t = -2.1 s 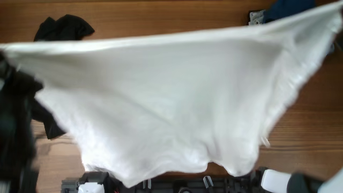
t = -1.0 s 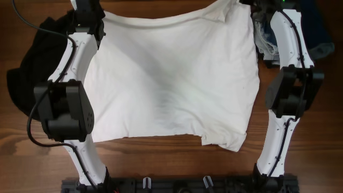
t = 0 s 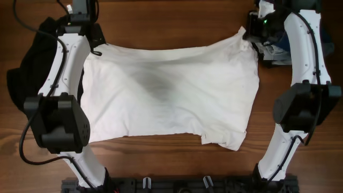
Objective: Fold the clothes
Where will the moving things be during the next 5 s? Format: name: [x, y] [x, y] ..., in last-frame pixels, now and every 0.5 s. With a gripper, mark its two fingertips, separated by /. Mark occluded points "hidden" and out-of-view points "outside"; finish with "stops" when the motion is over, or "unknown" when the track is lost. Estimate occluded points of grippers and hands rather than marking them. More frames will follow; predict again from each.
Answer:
robot's left gripper: [87, 42]/[87, 42] [82, 59]/[82, 59] [88, 67]/[88, 67] [90, 70]/[90, 70] [80, 73]/[101, 67] [80, 67]/[103, 59] stops
robot's right gripper: [245, 40]/[245, 40] [251, 53]/[251, 53] [254, 58]/[255, 59] [257, 63]/[257, 64] [250, 66]/[264, 70] [243, 37]/[254, 38] [234, 42]/[243, 42] [236, 38]/[246, 38] [240, 37]/[243, 37] [239, 39]/[248, 39] [240, 40]/[243, 40]

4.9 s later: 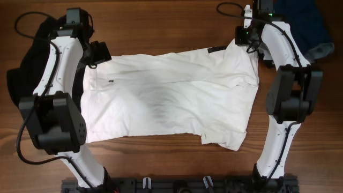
robot's left gripper: [80, 67]/[105, 59] [80, 67]/[105, 59] [80, 67]/[105, 59] [80, 67]/[105, 59] [80, 67]/[105, 58] [80, 67]/[105, 58] [80, 67]/[105, 58] [80, 66]/[105, 58] [74, 61]/[101, 53] [70, 105]/[96, 84] [93, 140]/[102, 115]
robot's right gripper: [239, 40]/[244, 40] [241, 41]/[241, 41] [259, 50]/[259, 50] [246, 43]/[255, 45] [238, 42]/[246, 43] [241, 46]/[241, 46] [252, 50]/[252, 50] [252, 50]/[269, 54] [255, 37]/[275, 43] [251, 55]/[276, 62] [238, 61]/[261, 67]

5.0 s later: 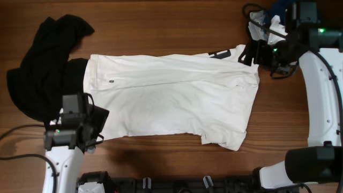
robot's left gripper: [93, 140]/[102, 115] [87, 150]/[88, 124] [84, 147]/[87, 126] [85, 137]/[85, 136] [85, 134]/[85, 134] [85, 132]/[85, 132] stops
robot's right gripper: [238, 61]/[261, 67] [224, 66]/[247, 69] [224, 66]/[247, 69] [224, 67]/[247, 70] [218, 91]/[240, 97] [215, 131]/[236, 138] [221, 137]/[226, 139] [224, 123]/[224, 123] [217, 89]/[228, 91] [220, 96]/[230, 99] [215, 111]/[224, 113]

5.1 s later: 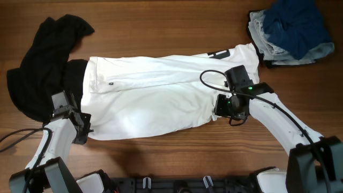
white T-shirt: [167, 92] [168, 92] [168, 92] [169, 92] [170, 97] [173, 94] [178, 91] stops
robot's left gripper: [84, 131]/[84, 130] [84, 131]/[84, 130] [84, 131]/[84, 131] [80, 129]/[81, 129] [70, 122]/[70, 122] [68, 109]/[68, 109] [77, 90]/[77, 90] [89, 92]/[89, 92] [86, 80]/[86, 80] [78, 84]/[92, 68] [66, 97]/[84, 78]
robot's right gripper: [215, 111]/[225, 113] [217, 110]/[224, 112] [226, 113]/[227, 113] [251, 117]/[251, 117] [254, 133]/[254, 133] [247, 105]/[247, 105] [257, 93]/[257, 93] [254, 90]/[254, 90] [253, 91]/[253, 91] [249, 86]/[257, 89] [249, 69]/[271, 77]

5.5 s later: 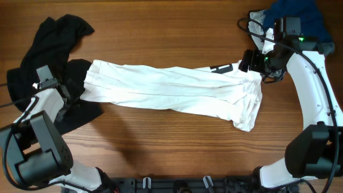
black garment: [51, 77] [46, 78] [42, 79] stops
robot's left gripper: [61, 111]/[78, 92] [35, 117]/[47, 95] [27, 112]/[41, 91] [46, 68]/[66, 55] [95, 71]/[118, 70] [86, 78]/[110, 79] [78, 84]/[100, 83] [83, 78]/[105, 78] [86, 78]/[107, 78] [87, 80]/[107, 79] [88, 81]/[106, 80]
robot's right gripper: [241, 67]/[263, 73] [241, 67]/[263, 73] [241, 68]/[264, 73] [237, 68]/[261, 75] [235, 65]/[258, 72] stops

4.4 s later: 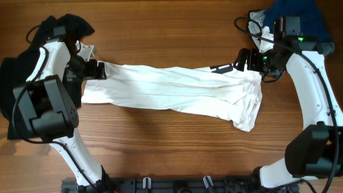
white T-shirt: [180, 90] [180, 90] [180, 90] [179, 90] [175, 89] [164, 87] [183, 90] [187, 90] stops
robot's left gripper: [86, 79]/[106, 78] [88, 80]/[106, 79] [92, 83]/[101, 83] [98, 83]/[98, 83] [87, 70]/[87, 70] [83, 64]/[84, 64] [138, 62]/[138, 62] [161, 71]/[161, 71] [159, 68]/[181, 75] [135, 61]/[158, 63] [110, 58]/[133, 56]
robot's right gripper: [235, 65]/[260, 70] [235, 66]/[260, 70] [235, 66]/[260, 70] [235, 66]/[259, 70] [235, 71]/[250, 76] [233, 74]/[249, 80] [233, 75]/[249, 81] [233, 75]/[250, 82] [232, 74]/[250, 81] [230, 74]/[250, 81] [225, 87]/[244, 94]

